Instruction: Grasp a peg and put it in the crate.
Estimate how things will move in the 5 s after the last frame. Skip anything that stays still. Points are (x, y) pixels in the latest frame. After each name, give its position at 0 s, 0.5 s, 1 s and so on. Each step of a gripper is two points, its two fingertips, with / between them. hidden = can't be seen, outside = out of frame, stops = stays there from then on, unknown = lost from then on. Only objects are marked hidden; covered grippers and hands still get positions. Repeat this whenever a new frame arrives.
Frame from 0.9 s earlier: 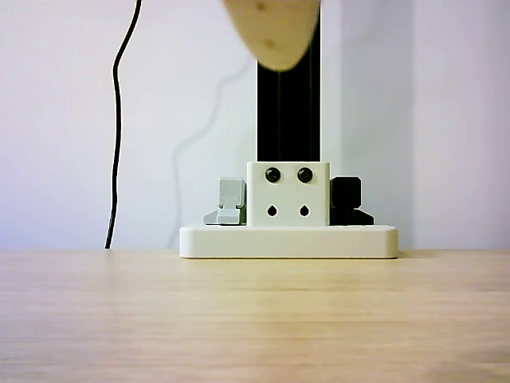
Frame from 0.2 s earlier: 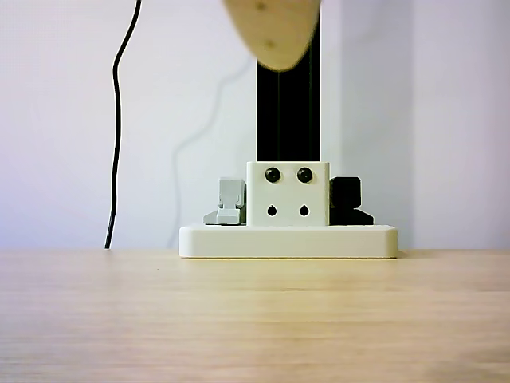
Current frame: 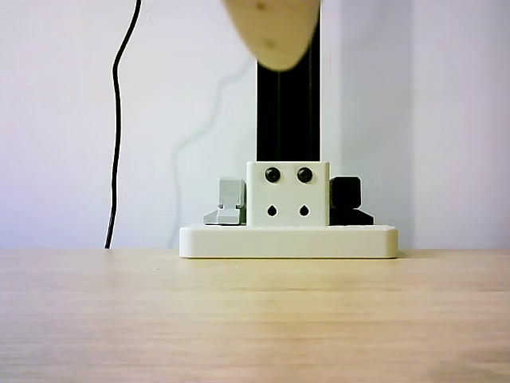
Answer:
blue clothes peg: hidden hidden hidden hidden (296, 345) (282, 293) (287, 163) (292, 34) (291, 73) (292, 128) (293, 209)
white robot gripper: (279, 62)/(280, 69) (283, 225)/(290, 235) (304, 163)/(328, 170) (287, 242)/(333, 247) (262, 313)/(334, 311) (245, 297)/(330, 287) (259, 167)/(323, 164) (273, 37)/(317, 40) (269, 69)/(316, 77) (271, 129)/(317, 138) (282, 127)/(316, 135)

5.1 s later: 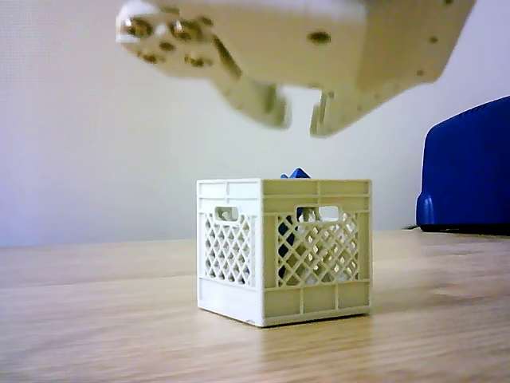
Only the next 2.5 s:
white robot gripper: (284, 126)/(316, 134) outside outside outside (277, 63)/(277, 69) (278, 63)/(279, 69)

